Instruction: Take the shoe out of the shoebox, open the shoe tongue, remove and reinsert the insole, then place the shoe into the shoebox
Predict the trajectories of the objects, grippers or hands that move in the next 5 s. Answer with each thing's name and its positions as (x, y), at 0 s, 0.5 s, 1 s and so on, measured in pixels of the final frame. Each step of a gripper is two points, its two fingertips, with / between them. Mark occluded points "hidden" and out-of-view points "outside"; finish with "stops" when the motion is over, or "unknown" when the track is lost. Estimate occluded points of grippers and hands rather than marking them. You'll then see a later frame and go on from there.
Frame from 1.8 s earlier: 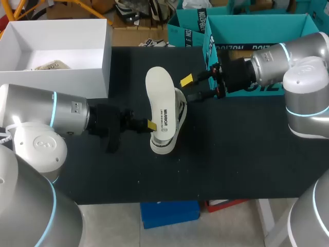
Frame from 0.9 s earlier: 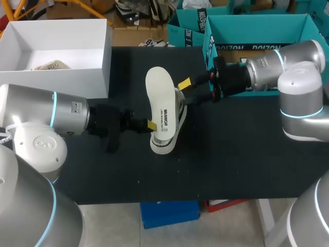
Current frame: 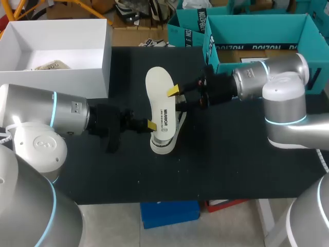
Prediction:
robot's left gripper: (156, 128)/(156, 129) (156, 128)/(156, 129) (155, 121)/(151, 125) (155, 103)/(137, 117) (169, 97)/(145, 108) (175, 97)/(147, 106) (178, 98)/(149, 106) (178, 92)/(148, 98) (182, 92)/(152, 97) (181, 79)/(152, 84) (177, 63)/(150, 69)
robot's right gripper: (166, 95)/(170, 108) (165, 100)/(166, 106) stops

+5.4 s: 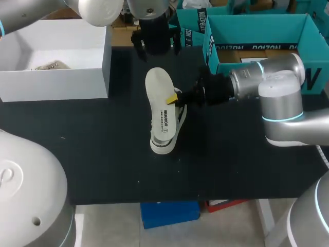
robot's left gripper: (175, 54)/(149, 60) (177, 52)/(151, 58) (178, 67)/(150, 74) (179, 91)/(150, 97) (182, 106)/(152, 112) (182, 107)/(153, 115) (164, 94)/(138, 108) (148, 94)/(129, 112) (144, 94)/(135, 113) (142, 96)/(136, 115) (139, 98)/(137, 117)

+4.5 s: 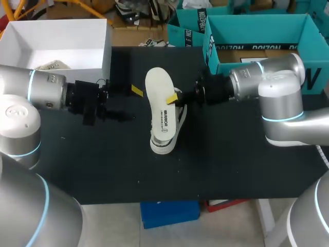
white insole: (161, 103) (161, 103) (161, 103) (161, 103) (162, 105) (157, 112) (145, 125) (134, 138) (133, 143) (135, 145) (138, 145)
robot's left gripper: (142, 96)/(136, 115) (139, 98)/(137, 117) (146, 97)/(145, 112) (154, 95)/(153, 106) (157, 98)/(156, 101) (156, 107)/(156, 108) (144, 121)/(144, 122) (134, 130)/(133, 131) (133, 135)/(133, 136) (137, 137)/(137, 138) (139, 139)/(139, 139)
robot's right gripper: (166, 102)/(166, 103) (166, 102)/(166, 103) (166, 102)/(166, 103) (166, 102)/(166, 103) (166, 102)/(166, 103) (166, 99)/(169, 107) (180, 99)/(189, 113) (192, 106)/(205, 121) (200, 110)/(216, 125) (206, 111)/(223, 127) (208, 112)/(225, 128)

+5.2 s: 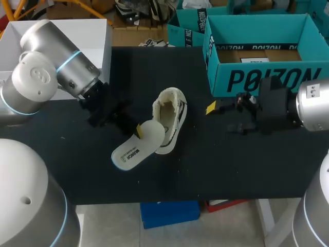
white insole: (139, 145) (148, 140) (152, 136) (156, 132) (159, 128) (160, 127) (161, 128) (162, 127) (163, 125) (163, 124) (164, 122)
robot's left gripper: (142, 137)/(141, 138) (149, 133)/(148, 134) (153, 130)/(152, 130) (156, 126)/(155, 127) (160, 121)/(159, 121) (166, 118)/(161, 122) (164, 123)/(155, 129) (157, 130)/(156, 131) (157, 129)/(156, 129) (159, 125)/(159, 126) (160, 122)/(159, 123)

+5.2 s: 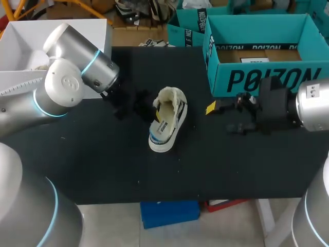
robot's left gripper: (160, 121)/(159, 122) (166, 121)/(155, 129) (160, 130)/(156, 132) (158, 129)/(157, 130) (161, 126)/(159, 127) (162, 131)/(161, 131) (165, 120)/(151, 127) (154, 132)/(152, 132) (157, 133)/(157, 133) (158, 135)/(158, 135) (162, 140)/(162, 140)

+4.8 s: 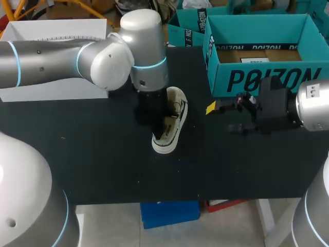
robot's left gripper: (161, 139)/(161, 139) (164, 140)/(164, 140) (163, 126)/(161, 126) (151, 111)/(151, 111) (151, 90)/(151, 90) (164, 85)/(164, 85) (165, 99)/(165, 99) (160, 98)/(160, 98) (166, 96)/(166, 96) (168, 108)/(168, 108) (165, 104)/(164, 105)

